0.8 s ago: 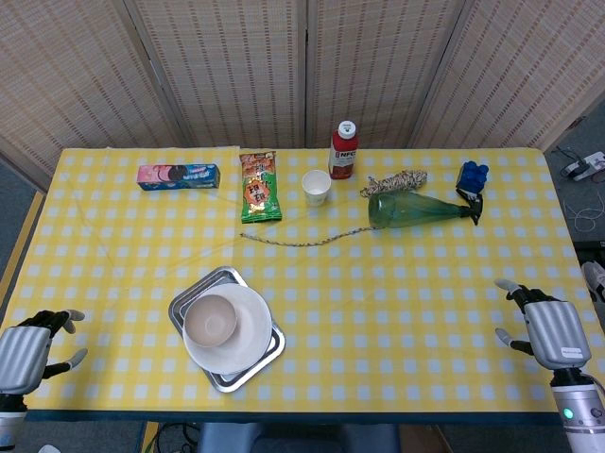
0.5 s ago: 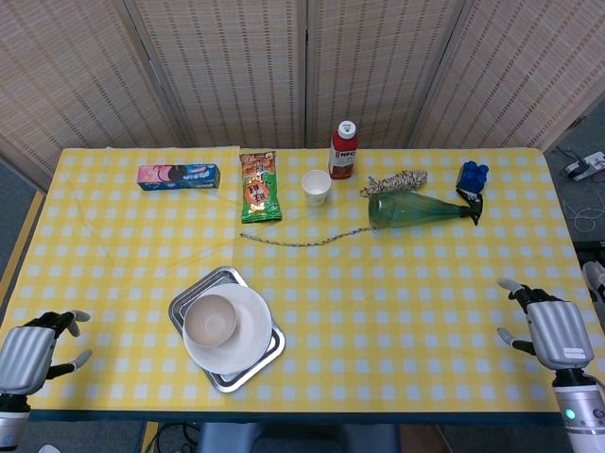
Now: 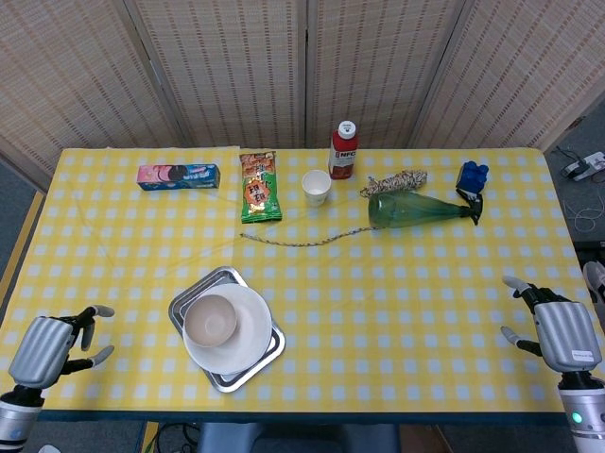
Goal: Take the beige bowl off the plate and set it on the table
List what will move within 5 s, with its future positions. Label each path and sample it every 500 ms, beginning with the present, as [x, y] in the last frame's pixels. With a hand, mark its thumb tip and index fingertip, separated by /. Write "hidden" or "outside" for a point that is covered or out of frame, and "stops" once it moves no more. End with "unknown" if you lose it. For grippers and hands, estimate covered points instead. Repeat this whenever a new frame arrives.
beige bowl: [210, 321] [210, 321] [210, 321] [210, 321] [210, 321] [210, 321] [209, 321] [208, 315] [214, 298] [232, 281] [249, 269]
left robot hand: [112, 347]/[113, 312] [156, 354]/[167, 322] [190, 353]/[206, 322] [196, 354]/[212, 327] [194, 353]/[206, 331] [196, 347]/[202, 335] [193, 345]/[198, 339] [194, 342]/[198, 337] [204, 326]/[208, 320] [221, 308]/[225, 300] [236, 295]/[242, 286]
right robot hand: [502, 327]/[503, 278] [507, 328]/[509, 278] [521, 328]/[527, 277] [527, 328]/[536, 277] [526, 328]/[534, 277] [524, 328]/[531, 277] [524, 328]/[532, 277] [525, 328]/[532, 277] [525, 328]/[534, 277] [528, 328]/[538, 276] [536, 326]/[547, 274]

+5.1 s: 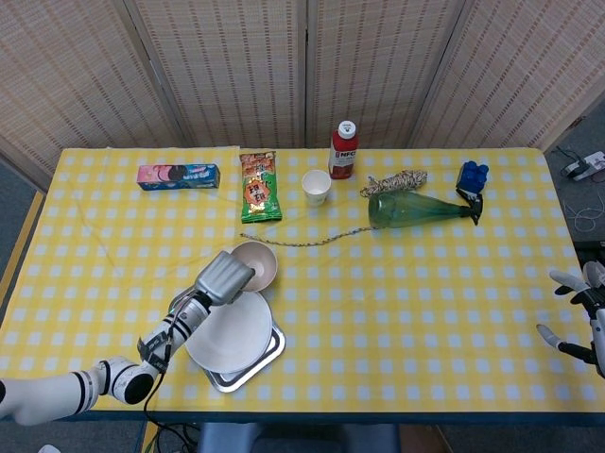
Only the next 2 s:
left robot hand: [240, 292]/[246, 283] [246, 290]/[253, 279] [237, 292]/[251, 273] [197, 299]/[214, 277] [143, 315]/[151, 288]
right robot hand: [538, 326]/[550, 274] [538, 325]/[550, 273] [535, 326]/[546, 273] [528, 326]/[538, 274] [520, 327]/[527, 276]

